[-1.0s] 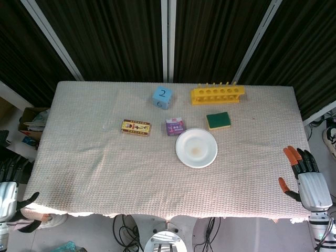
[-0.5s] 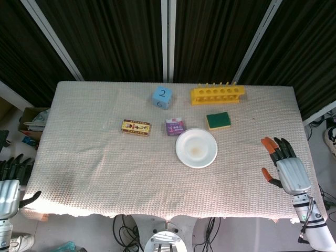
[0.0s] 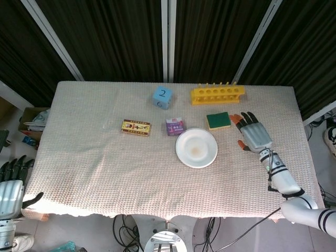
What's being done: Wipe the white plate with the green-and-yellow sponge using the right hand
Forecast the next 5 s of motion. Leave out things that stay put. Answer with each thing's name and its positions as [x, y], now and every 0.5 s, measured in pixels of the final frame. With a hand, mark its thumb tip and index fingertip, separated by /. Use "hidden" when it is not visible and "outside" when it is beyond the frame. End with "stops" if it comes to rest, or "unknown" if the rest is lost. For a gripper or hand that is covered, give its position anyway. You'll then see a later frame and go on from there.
green-and-yellow sponge: [218, 121] [218, 121] [219, 121] [219, 122] [213, 131] [200, 144] [195, 149] [202, 145] [196, 150] [193, 150] [193, 147]
right robot hand: [239, 141]/[230, 115] [225, 127]/[216, 109] [223, 127]/[215, 110] [224, 128]/[217, 113] [219, 136]/[210, 122] [204, 148]/[193, 137] [198, 154]/[187, 144] [205, 150]/[195, 140] [200, 155]/[189, 146] [197, 156]/[185, 148] [196, 154]/[185, 145]

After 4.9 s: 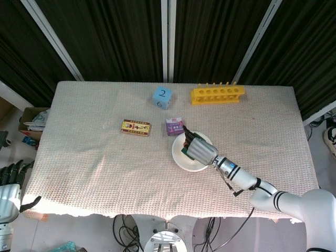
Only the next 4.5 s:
green-and-yellow sponge: [192, 146] [197, 148] [208, 139] [214, 137] [207, 141] [197, 141] [218, 128] [220, 120] stops
white plate: [193, 151] [196, 151] [203, 145] [206, 142] [205, 143] [200, 146] stops
left robot hand: [40, 197]/[33, 163] [39, 198]/[31, 164] [40, 197]/[32, 164] [41, 197]/[32, 163] [41, 197]/[32, 164] [40, 198]/[31, 165] [42, 197]/[33, 163] [39, 199]/[29, 166] [41, 197]/[32, 163] [47, 193]/[38, 160]
right robot hand: [195, 153]/[184, 144] [200, 155]/[188, 149] [210, 146]/[199, 139] [215, 145]/[204, 137] [208, 148]/[197, 142] [198, 149]/[187, 142] [220, 134]/[211, 123] [222, 126]/[214, 109] [221, 126]/[213, 107] [263, 153]/[260, 126]

